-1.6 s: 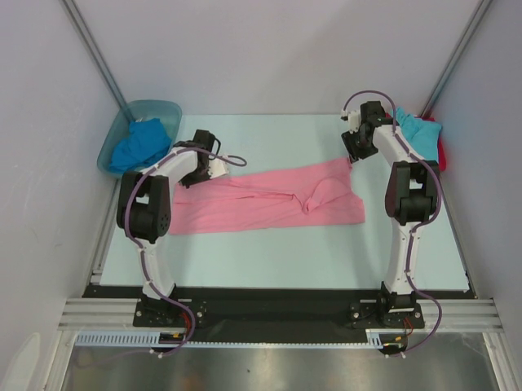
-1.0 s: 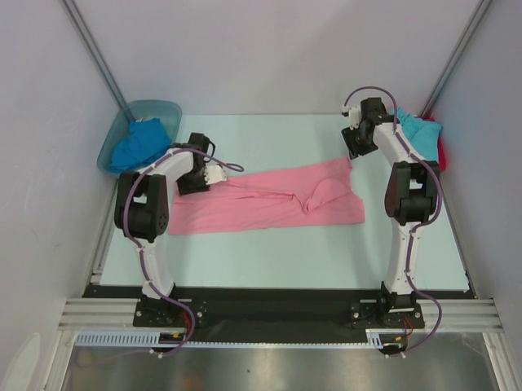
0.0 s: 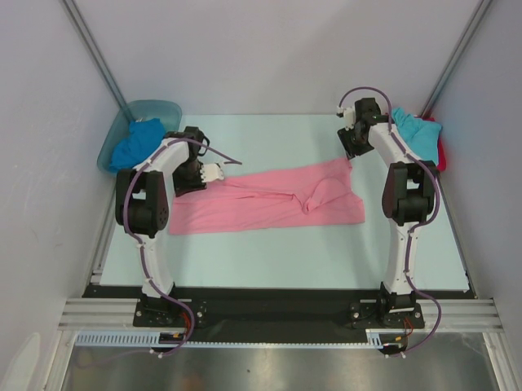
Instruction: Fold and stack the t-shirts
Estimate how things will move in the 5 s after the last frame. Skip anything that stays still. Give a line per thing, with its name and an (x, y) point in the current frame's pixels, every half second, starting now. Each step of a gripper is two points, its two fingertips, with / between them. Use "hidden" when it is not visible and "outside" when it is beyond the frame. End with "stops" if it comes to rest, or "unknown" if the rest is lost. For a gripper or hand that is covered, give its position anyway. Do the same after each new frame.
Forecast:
robot's left gripper: (177, 186)/(179, 196) (179, 193)/(180, 202) (181, 194)/(181, 194) (180, 187)/(182, 200) (181, 192)/(182, 200) (182, 196)/(182, 196) (180, 190)/(180, 190) (178, 191)/(178, 191) (175, 202)/(175, 202) (178, 213)/(178, 213) (169, 198)/(170, 215)

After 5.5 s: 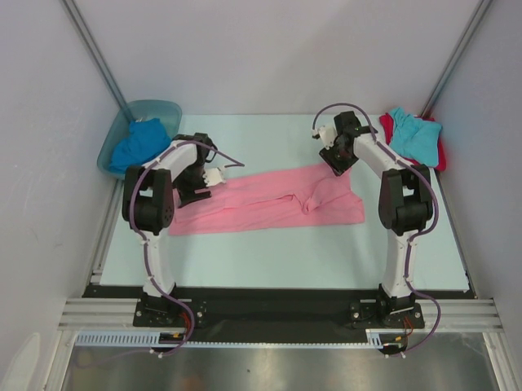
pink t-shirt: (268, 200) (268, 200) (268, 200) (268, 200) (269, 200) (270, 201) (270, 201) (270, 201) (270, 201) (275, 197) (285, 191)
robot's left gripper: (174, 190)/(180, 207) (180, 189)/(187, 206) (184, 188)/(190, 205) (188, 189)/(194, 206) (189, 189)/(195, 207) (192, 188)/(198, 205) (193, 189)/(198, 206) (195, 189)/(200, 207) (193, 188)/(198, 206) (186, 175)/(192, 195) (184, 176)/(190, 197)
robot's right gripper: (336, 175)/(343, 169) (327, 182)/(335, 173) (334, 191)/(338, 187) (337, 184)/(337, 184) (343, 198)/(343, 198) (359, 223)/(364, 214) (356, 192)/(356, 192) (346, 180)/(346, 180) (342, 179)/(342, 179) (347, 168)/(347, 168) (360, 156)/(360, 156)

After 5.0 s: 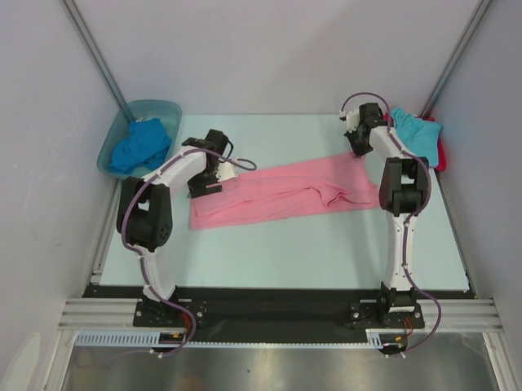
robot's left gripper: (184, 176)/(190, 196) (194, 194)/(195, 216) (204, 194)/(204, 213) (205, 193)/(204, 212) (205, 198)/(204, 216) (207, 200)/(207, 214) (205, 210)/(205, 210) (201, 177)/(201, 177) (200, 171)/(200, 171) (198, 151)/(198, 151) (198, 141)/(198, 141)

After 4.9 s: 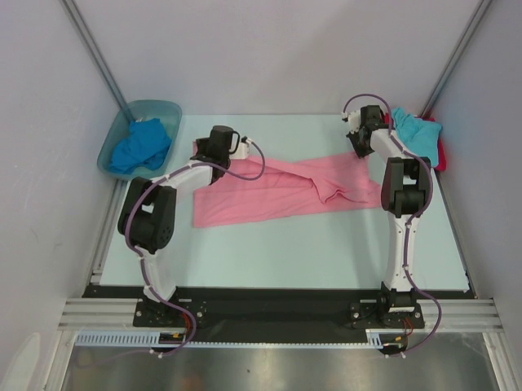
robot's right gripper: (362, 156)/(362, 156) (362, 156)/(362, 156) (361, 159)/(365, 157) (368, 179)/(380, 169) (383, 159)/(387, 157) (360, 184)/(366, 178) (368, 184)/(371, 181) (366, 174)/(366, 174) (364, 171)/(364, 171) (367, 158)/(367, 158) (369, 150)/(372, 149)

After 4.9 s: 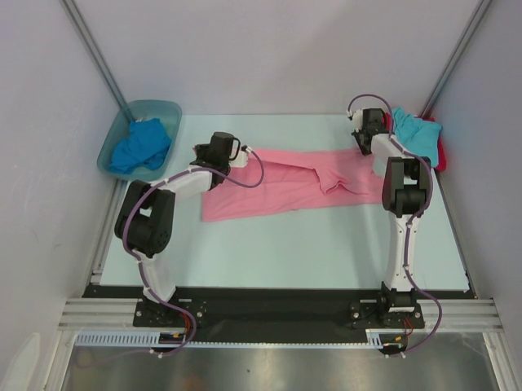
robot's right gripper: (370, 150)/(370, 150) (356, 154)/(369, 146) (363, 175)/(374, 166) (366, 187)/(374, 178) (362, 191)/(369, 183) (353, 192)/(359, 186) (354, 188)/(356, 186) (357, 179)/(357, 179) (366, 156)/(366, 156) (376, 156)/(376, 156) (375, 158)/(375, 158)

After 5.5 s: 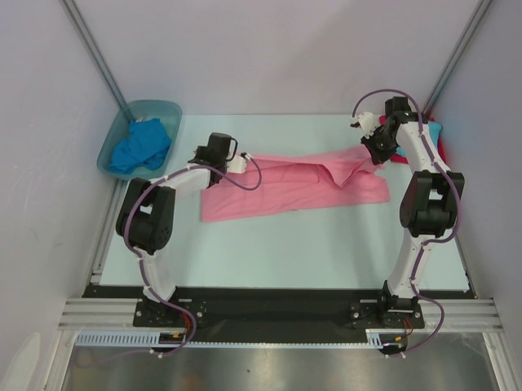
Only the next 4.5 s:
pink t-shirt: (294, 182) (292, 179) (291, 176) (290, 174) (290, 170) (290, 175) (291, 178) (289, 177) (289, 177) (291, 181)
robot's left gripper: (199, 151)/(199, 151) (196, 139)/(196, 139) (196, 136)/(196, 136) (197, 133)/(197, 133) (197, 129)/(197, 129) (194, 136)/(194, 136) (193, 148)/(193, 148) (190, 143)/(190, 143) (191, 139)/(191, 139) (191, 153)/(191, 153)
robot's right gripper: (375, 163)/(375, 163) (375, 151)/(375, 151) (372, 147)/(372, 147) (371, 141)/(371, 141) (375, 125)/(375, 125) (366, 144)/(366, 144) (370, 151)/(370, 151) (370, 152)/(370, 152) (370, 154)/(370, 154) (370, 161)/(370, 161)

